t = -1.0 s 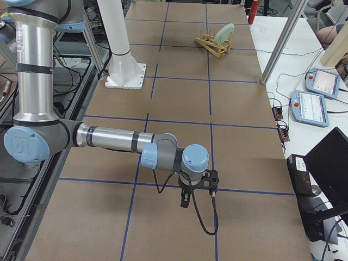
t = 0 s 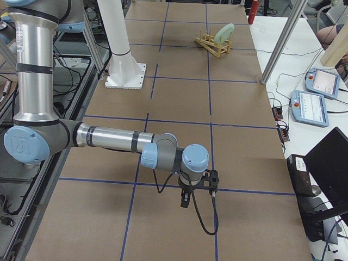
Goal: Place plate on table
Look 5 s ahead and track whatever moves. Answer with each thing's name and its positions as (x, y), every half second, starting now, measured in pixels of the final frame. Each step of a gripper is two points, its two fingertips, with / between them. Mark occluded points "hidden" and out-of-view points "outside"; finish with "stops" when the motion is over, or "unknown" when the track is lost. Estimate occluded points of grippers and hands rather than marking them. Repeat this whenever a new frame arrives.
pale green plate: (224, 34) (224, 34) (224, 34) (224, 34) (224, 34) (224, 34) (224, 33) (225, 28) (226, 22) (215, 29) (197, 43)
right gripper: outside outside outside (221, 13)/(228, 9) (226, 21)/(234, 16) (228, 24)/(234, 21) (230, 25)/(233, 24) (230, 19)/(233, 18) (231, 13)/(234, 12) (221, 22)/(223, 21) (205, 40)/(206, 38)

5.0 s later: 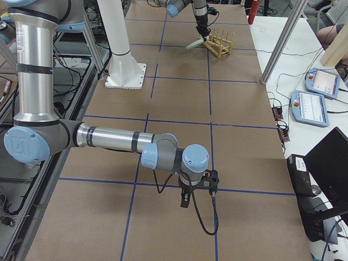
pale green plate: (197, 43) (192, 48) (187, 54) (182, 59) stops
right gripper: (205, 41)/(206, 38) (199, 49)/(200, 46) (194, 57)/(195, 54) (188, 65)/(189, 63) (203, 43)/(204, 40) (219, 19)/(220, 16) outside outside outside outside outside

